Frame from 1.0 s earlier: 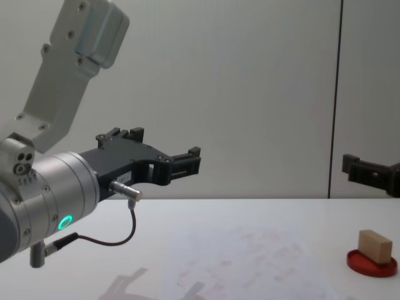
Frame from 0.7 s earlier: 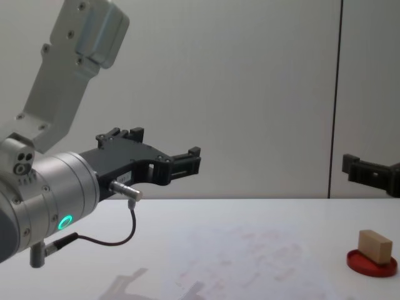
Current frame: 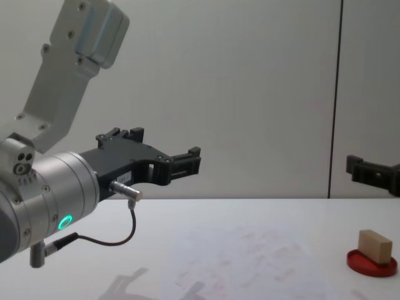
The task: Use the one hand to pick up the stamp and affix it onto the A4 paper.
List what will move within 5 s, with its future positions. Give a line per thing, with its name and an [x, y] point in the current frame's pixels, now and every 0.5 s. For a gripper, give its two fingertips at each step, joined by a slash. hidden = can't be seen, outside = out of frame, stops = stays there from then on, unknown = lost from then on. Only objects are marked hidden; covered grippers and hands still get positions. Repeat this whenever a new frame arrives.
wooden block stamp: [375, 247] [375, 247] [375, 247] [375, 247] [375, 247] [375, 245] [376, 243] [358, 226] [319, 226] [304, 243] [289, 261]
right gripper: [350, 164]/[399, 159] [361, 186]/[399, 182] [356, 220]/[399, 216] [352, 237]/[399, 231] [354, 245]/[399, 239] [361, 243]/[393, 239] [369, 241]/[387, 239] [352, 224]/[371, 221] [313, 224]/[332, 221] [299, 241]/[317, 237] [284, 259]/[303, 254]

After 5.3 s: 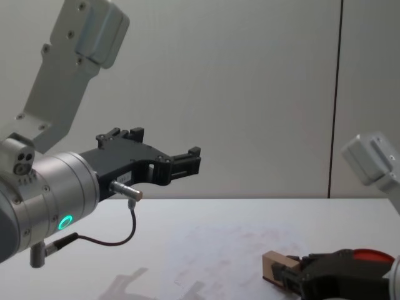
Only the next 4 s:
wooden block stamp: [281, 271] [292, 251] [303, 231] [321, 218] [344, 222] [355, 232] [367, 236] [370, 241] [373, 245]
right gripper: [276, 269]/[294, 264] [286, 250]/[304, 245] [297, 230]/[314, 226] [315, 218]/[333, 213] [338, 221]/[355, 217] [349, 231]/[367, 226] [360, 235]/[377, 230] [364, 241]/[381, 236] [358, 248]/[388, 239]

